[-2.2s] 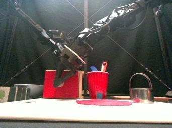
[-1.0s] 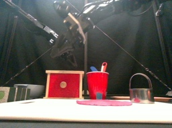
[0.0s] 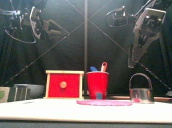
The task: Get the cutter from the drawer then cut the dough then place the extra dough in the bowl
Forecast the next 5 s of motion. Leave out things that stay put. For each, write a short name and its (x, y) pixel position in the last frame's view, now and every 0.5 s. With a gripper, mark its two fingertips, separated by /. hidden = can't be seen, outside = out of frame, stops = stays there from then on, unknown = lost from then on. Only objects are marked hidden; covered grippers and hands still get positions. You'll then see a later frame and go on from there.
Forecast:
round metal cutter with handle: (141, 91) (141, 91) (123, 81) (105, 80) (103, 87) stops
robot's left gripper: (65, 34)/(65, 32) (64, 37)/(64, 36) (63, 50)/(63, 49) (69, 50)/(69, 49) (68, 51)/(68, 50) (68, 51)/(68, 50) (70, 52)/(69, 49) (86, 60)/(86, 52) (88, 58)/(88, 50) (87, 63)/(87, 57) (85, 68)/(85, 63)
robot's right gripper: (133, 54)/(128, 61) (141, 74)/(135, 76) (119, 59)/(119, 61) (105, 63)/(105, 65) (104, 67)/(104, 69) (105, 71)/(104, 73) (118, 64)/(113, 68) (132, 64)/(121, 71) (120, 43)/(110, 57) (119, 57)/(112, 70) (118, 66)/(112, 78)

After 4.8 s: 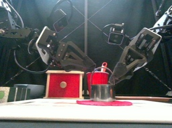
robot's left gripper: (86, 65)/(86, 60) (88, 73)/(88, 69) (88, 76)/(87, 74) (86, 80)/(84, 79) (84, 87)/(82, 87) (83, 92)/(81, 92) (82, 95)/(80, 96) (81, 97)/(79, 98) (79, 96)/(76, 97) stops
robot's right gripper: (117, 66)/(112, 77) (114, 65)/(110, 76) (113, 70)/(111, 76) (118, 77)/(116, 81) (122, 85)/(120, 88) (123, 90)/(120, 92) (124, 97)/(122, 98) (124, 97)/(122, 99) (122, 98)/(120, 99) stops

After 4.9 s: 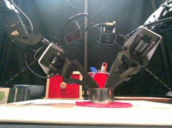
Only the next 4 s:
round metal cutter with handle: (101, 91) (100, 88) (101, 88) (104, 90) (104, 90) (104, 90) (104, 90) (104, 90) (105, 87)
flat pink dough: (104, 104) (101, 102) (102, 102) (104, 102) (104, 102) (104, 102) (104, 102) (104, 102) (106, 101)
robot's left gripper: (78, 97)/(76, 97) (79, 91)/(77, 91) (84, 77)/(75, 74) (82, 81)/(75, 78) (81, 79)/(77, 77) (83, 76)/(82, 74) (82, 88)/(81, 88) (82, 90)/(81, 90) (82, 94)/(81, 94)
robot's right gripper: (122, 98)/(120, 99) (118, 95)/(116, 96) (113, 88)/(111, 89) (107, 79)/(104, 81) (103, 71)/(100, 73) (110, 58)/(106, 63) (109, 55)/(104, 61) (106, 68)/(102, 71) (102, 72)/(99, 74)

